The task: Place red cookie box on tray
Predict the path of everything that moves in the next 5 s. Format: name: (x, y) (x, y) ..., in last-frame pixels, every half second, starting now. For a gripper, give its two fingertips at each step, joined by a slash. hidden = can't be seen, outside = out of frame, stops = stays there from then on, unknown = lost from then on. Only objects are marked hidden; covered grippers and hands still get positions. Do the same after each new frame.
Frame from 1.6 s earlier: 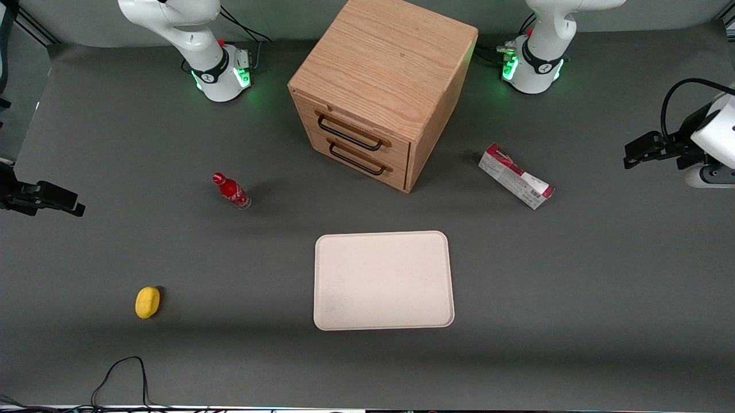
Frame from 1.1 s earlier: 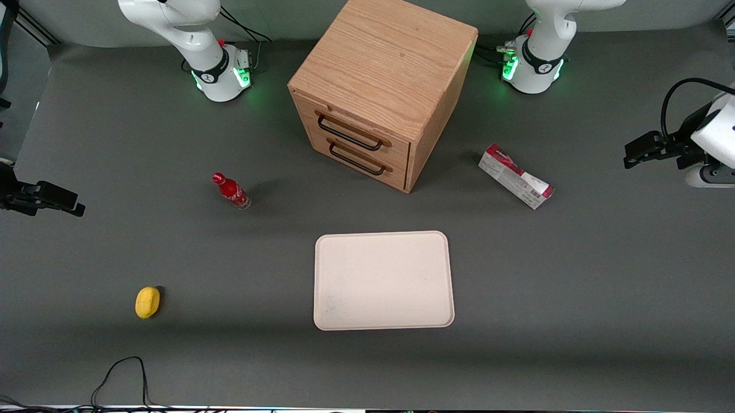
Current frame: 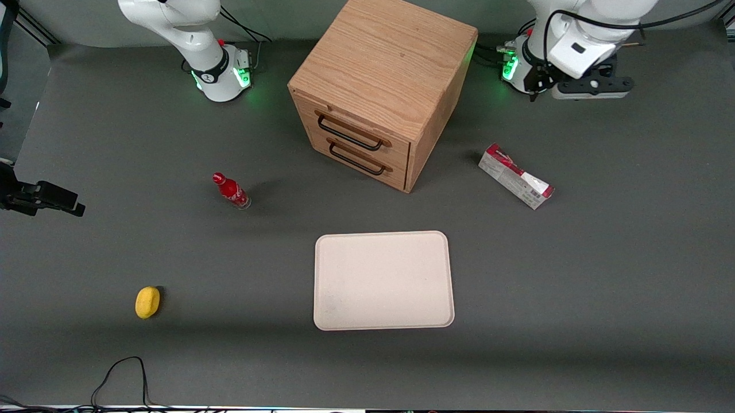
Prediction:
red and white cookie box: (516, 177) (516, 177) (516, 177) (516, 177) (516, 177) (516, 177) (516, 177) (516, 176) (521, 176) (548, 174) (600, 151)
gripper: (533, 98)/(574, 97) (529, 106)/(563, 91) (545, 124)/(554, 93) (534, 154)/(542, 125) (520, 171)/(530, 145) (509, 181)/(522, 158) (510, 182)/(525, 159) (516, 177)/(521, 169) (519, 176)/(519, 175) (547, 175)/(547, 174) (606, 141)/(607, 140)

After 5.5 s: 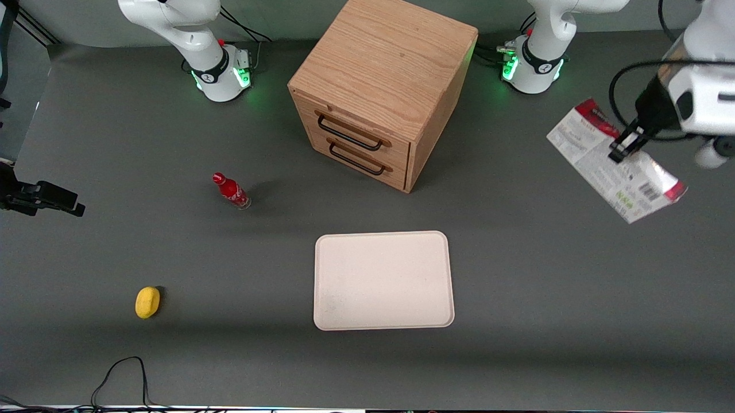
red and white cookie box: (617, 161) (550, 218) (481, 231) (459, 245) (446, 266) (438, 272) stops
gripper: (615, 159)/(616, 158) (543, 228)/(544, 228) (479, 231)/(480, 231) (461, 253)/(462, 253) (449, 269)/(450, 269) (439, 270)/(440, 270) (437, 276)/(438, 276) (436, 278)/(439, 278) (435, 265)/(463, 262) (455, 217)/(499, 212) (506, 189)/(554, 182)

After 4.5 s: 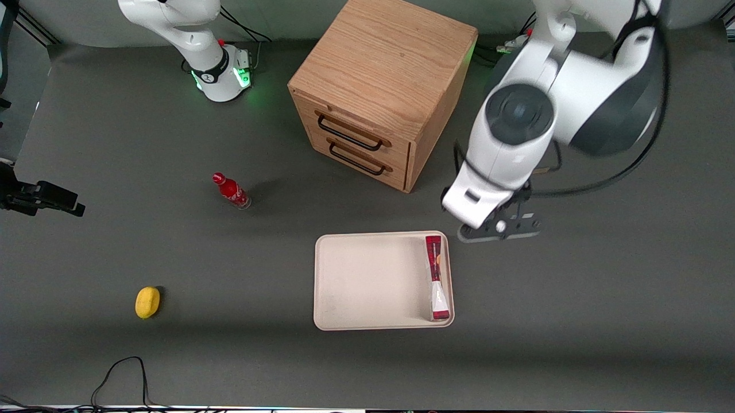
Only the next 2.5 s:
gripper: (459, 210)/(504, 205) (514, 189)/(563, 183) (589, 172)/(636, 169) (624, 178)/(672, 174) (628, 186)/(677, 182) (625, 177)/(673, 175)

